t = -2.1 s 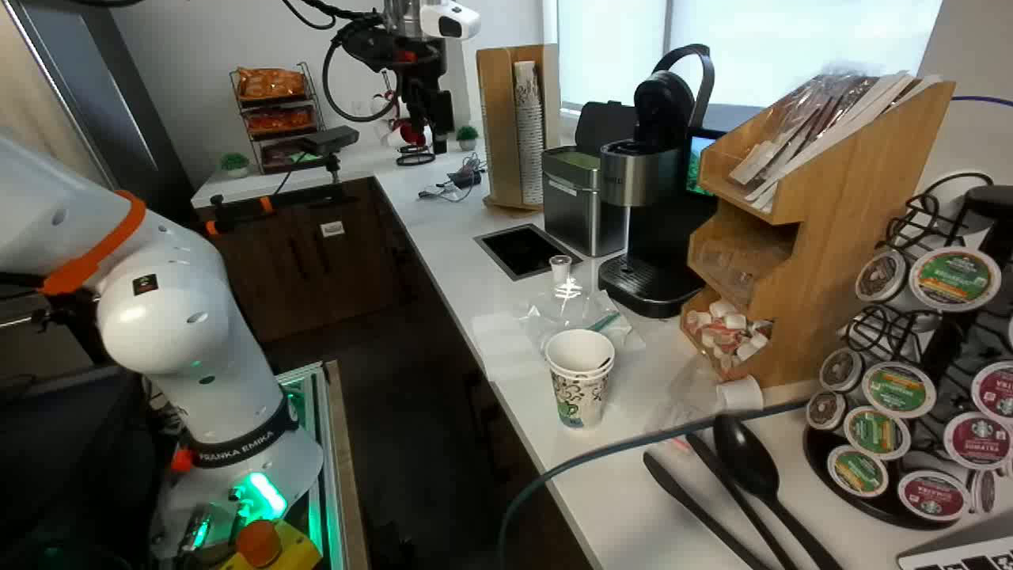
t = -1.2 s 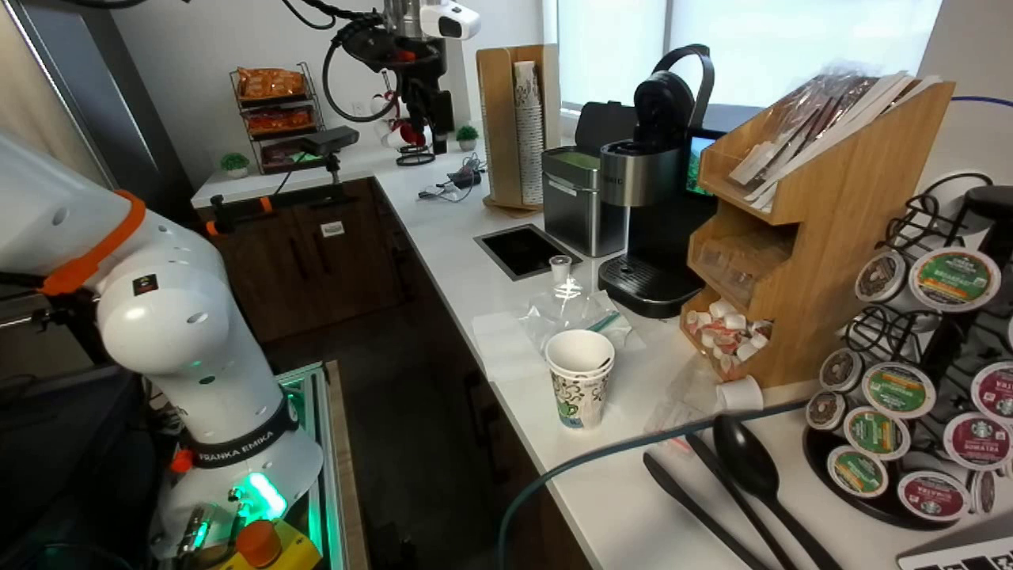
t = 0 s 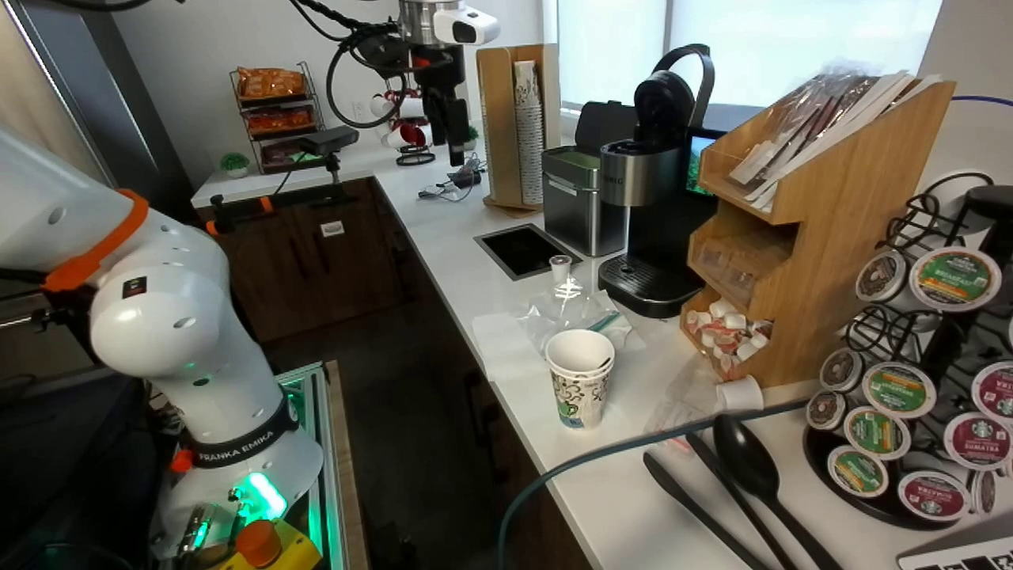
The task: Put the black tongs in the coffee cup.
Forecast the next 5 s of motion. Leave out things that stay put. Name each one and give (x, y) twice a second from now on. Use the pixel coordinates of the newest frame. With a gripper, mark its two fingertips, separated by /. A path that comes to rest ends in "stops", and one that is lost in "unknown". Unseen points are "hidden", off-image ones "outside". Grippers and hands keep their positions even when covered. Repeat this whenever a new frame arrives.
gripper: (459, 167)/(443, 149) (534, 224)/(529, 195) (574, 270)/(579, 227) (655, 371)/(678, 306) (715, 541)/(767, 463) (726, 543)/(780, 466) (669, 561)/(746, 514) (655, 547)/(735, 516) (665, 509)/(741, 489) (688, 540)/(774, 527) (700, 546)/(784, 535)

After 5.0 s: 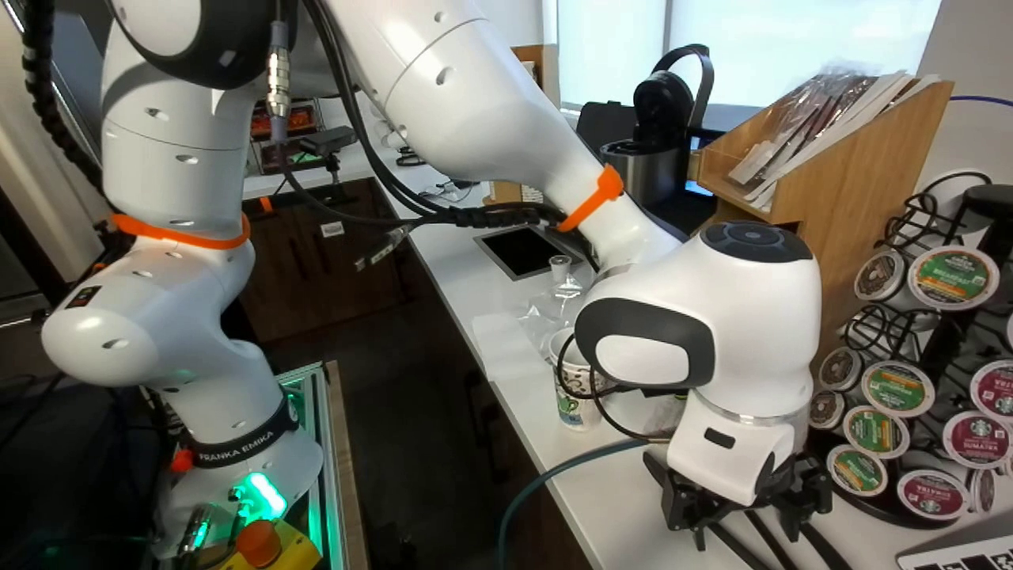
black tongs: (733, 516) (737, 527) (763, 559) (837, 540) (880, 269) (864, 143) (777, 158) (659, 196) (622, 251) (630, 252) (622, 287)
gripper: (700, 546)/(784, 535) (708, 552)/(759, 547) outside (816, 567)/(853, 546) (868, 295)/(883, 275) (860, 165)/(874, 146) (808, 132)/(819, 124) (644, 226)/(656, 220) (631, 254)/(643, 245) (637, 263)/(645, 254) (626, 297)/(635, 287)

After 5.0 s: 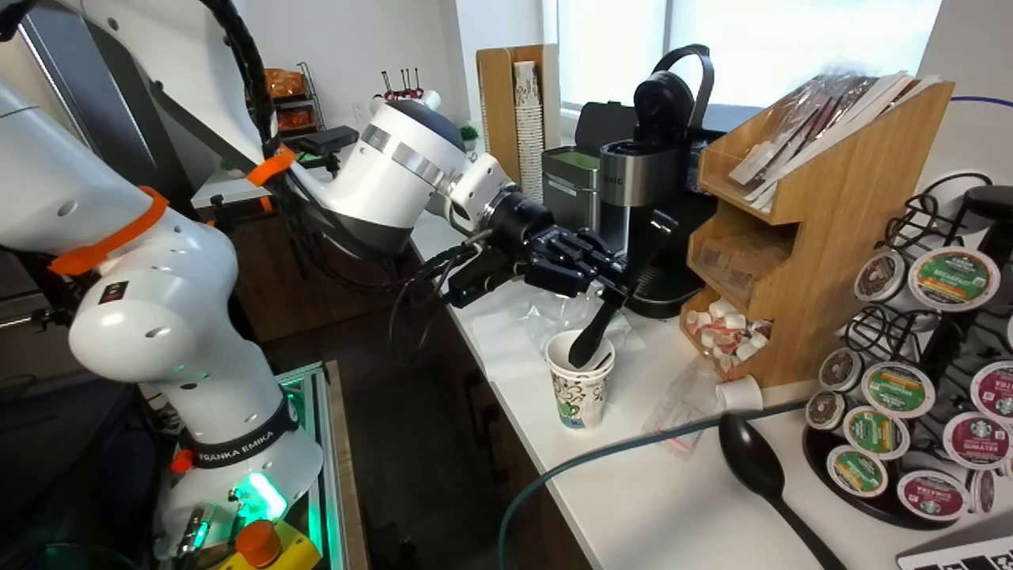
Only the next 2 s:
black tongs: (622, 287) (612, 307) (600, 323) (586, 336) (578, 342)
gripper: (626, 297)/(635, 287) (616, 314)/(623, 305) (605, 335)/(618, 319) (602, 321)/(625, 294) (619, 258)/(650, 221)

